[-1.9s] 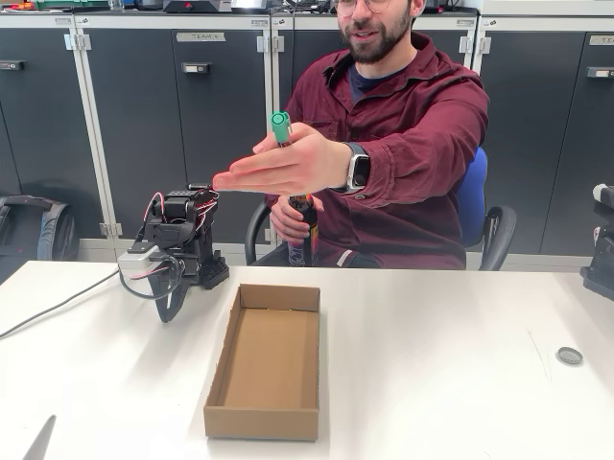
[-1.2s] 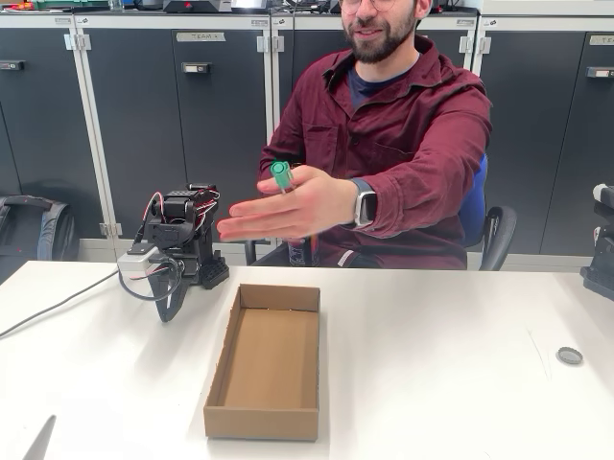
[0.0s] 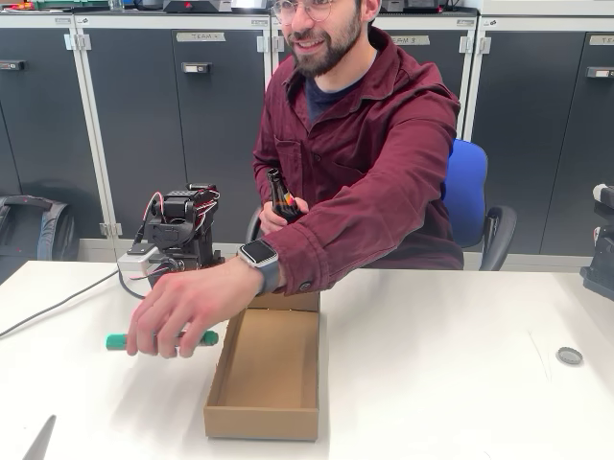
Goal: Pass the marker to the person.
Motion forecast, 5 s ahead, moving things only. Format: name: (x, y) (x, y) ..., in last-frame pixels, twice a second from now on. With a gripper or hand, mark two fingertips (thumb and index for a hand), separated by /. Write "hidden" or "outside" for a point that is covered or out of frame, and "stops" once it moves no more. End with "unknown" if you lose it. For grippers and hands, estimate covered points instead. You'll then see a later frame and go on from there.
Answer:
green-capped marker: (162, 340) (150, 367) (144, 381) (142, 387) (139, 393) (135, 398) (133, 400) (132, 401) (138, 386) (147, 348) (183, 254)
dark glass bottle: (289, 218) (286, 220) (288, 220) (294, 219) (300, 219) (311, 221) (313, 223) (311, 223) (305, 215) (298, 209) (297, 213)
hand on the left: (306, 209)/(287, 223) (303, 210)/(283, 225) (305, 210)/(286, 224) (312, 210)/(292, 222) (319, 211)/(298, 219) (330, 214)/(310, 222) (332, 217)/(312, 225) (331, 216)/(304, 221) (324, 207)/(298, 211) (316, 198)/(294, 203) (315, 202)/(293, 208)
hand on the right: (153, 335)/(130, 353) (142, 361)/(121, 376) (199, 341)/(165, 357) (301, 291)/(245, 310) (403, 241)/(326, 263) (454, 216)/(364, 236) (455, 205)/(366, 224) (447, 206)/(356, 230) (445, 204)/(353, 226) (431, 206)/(339, 227) (376, 233)/(287, 264)
gripper: (166, 324)/(166, 324) (167, 324)/(167, 324) (167, 324)/(167, 324) (161, 322)/(163, 323) (131, 329)/(127, 336) (134, 366)/(116, 390) (133, 364)/(115, 388) (117, 379)/(96, 405) (125, 394)/(120, 401) (121, 361)/(119, 366) (155, 247)/(161, 240)

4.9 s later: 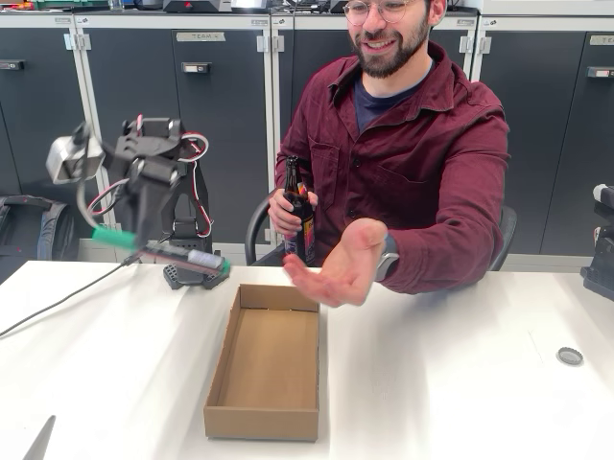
green-capped marker: (161, 251) (272, 265) (307, 241) (335, 223) (338, 234) (337, 269) (346, 291) (396, 288) (430, 249) (420, 210) (394, 181)
hand on the left: (316, 202)/(294, 208) (315, 202)/(292, 209) (315, 202)/(293, 215) (315, 201)/(295, 221) (315, 201)/(296, 221) stops
hand on the right: (377, 229)/(289, 259) (370, 249)/(279, 287) (386, 248)/(296, 264) (399, 243)/(313, 243) (402, 232)/(326, 235) (386, 246)/(315, 239) (367, 271)/(329, 253) (399, 274)/(374, 264) (433, 225)/(410, 251) (437, 187)/(402, 209) (394, 155)/(374, 188)
gripper: (133, 269)/(137, 263) (241, 271)/(249, 263) (349, 237)/(358, 229) (328, 234)/(337, 226) (326, 240)/(334, 232) (325, 283)/(333, 277) (319, 300)/(357, 282) (300, 272)/(337, 254) (295, 273)/(332, 256) (294, 272)/(330, 255) (289, 274)/(325, 257)

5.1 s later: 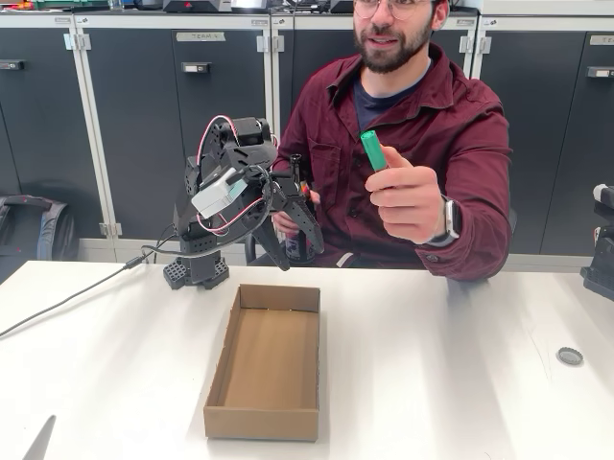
green-capped marker: (388, 176) (388, 148) (374, 152) (359, 166) (361, 202) (364, 205) (365, 206) (365, 207) (365, 228) (374, 216) (375, 216)
hand on the right: (384, 149)/(367, 186) (376, 126)/(370, 155) (354, 130)/(355, 161) (334, 147)/(339, 180) (346, 199)/(342, 227) (349, 200)/(338, 231) (351, 202)/(339, 233) (349, 202)/(335, 232) (357, 190)/(347, 218) (364, 209)/(344, 235) (366, 211)/(345, 242)
gripper: (289, 274)/(325, 257) (289, 274)/(325, 257) (289, 274)/(326, 257) (284, 269)/(320, 251) (283, 264)/(319, 245) (283, 267)/(319, 250) (283, 269)/(319, 251) (283, 269)/(319, 251) (283, 269)/(319, 252) (277, 273)/(313, 258) (273, 276)/(309, 261)

